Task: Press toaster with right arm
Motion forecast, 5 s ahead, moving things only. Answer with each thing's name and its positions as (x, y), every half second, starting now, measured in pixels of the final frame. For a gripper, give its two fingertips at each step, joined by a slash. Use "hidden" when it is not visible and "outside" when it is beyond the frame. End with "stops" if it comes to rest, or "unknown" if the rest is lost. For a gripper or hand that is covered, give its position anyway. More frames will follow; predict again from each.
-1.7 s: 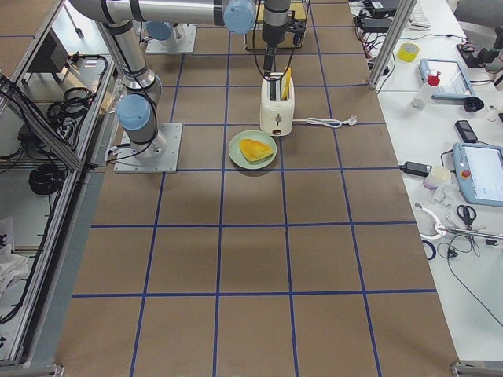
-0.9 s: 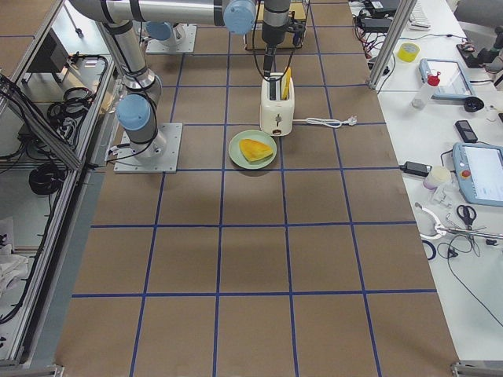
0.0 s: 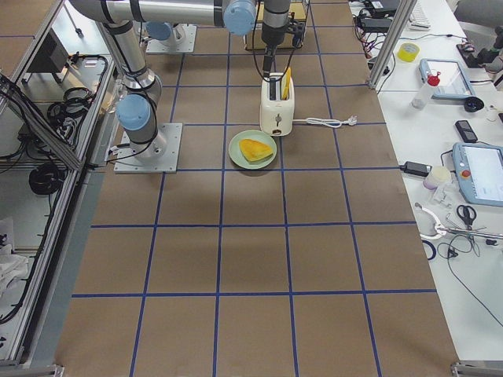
robot's right gripper: (270, 61)/(266, 77) (270, 62)/(266, 77) (273, 61)/(269, 77) (275, 62)/(271, 76) (278, 74)/(277, 78) (282, 86)/(282, 86) (285, 100)/(285, 101) (283, 113)/(283, 113) (283, 116)/(283, 116) stops

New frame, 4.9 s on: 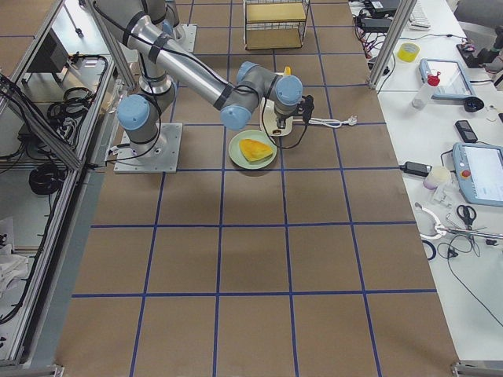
robot's right gripper: (281, 117)/(281, 117) (282, 120)/(282, 120) (282, 122)/(282, 122) (281, 124)/(281, 124) (281, 125)/(281, 125) (281, 125)/(281, 125) (281, 125)/(281, 125) (285, 120)/(283, 128) (286, 111)/(282, 132) (286, 99)/(282, 119) (283, 78)/(278, 96)

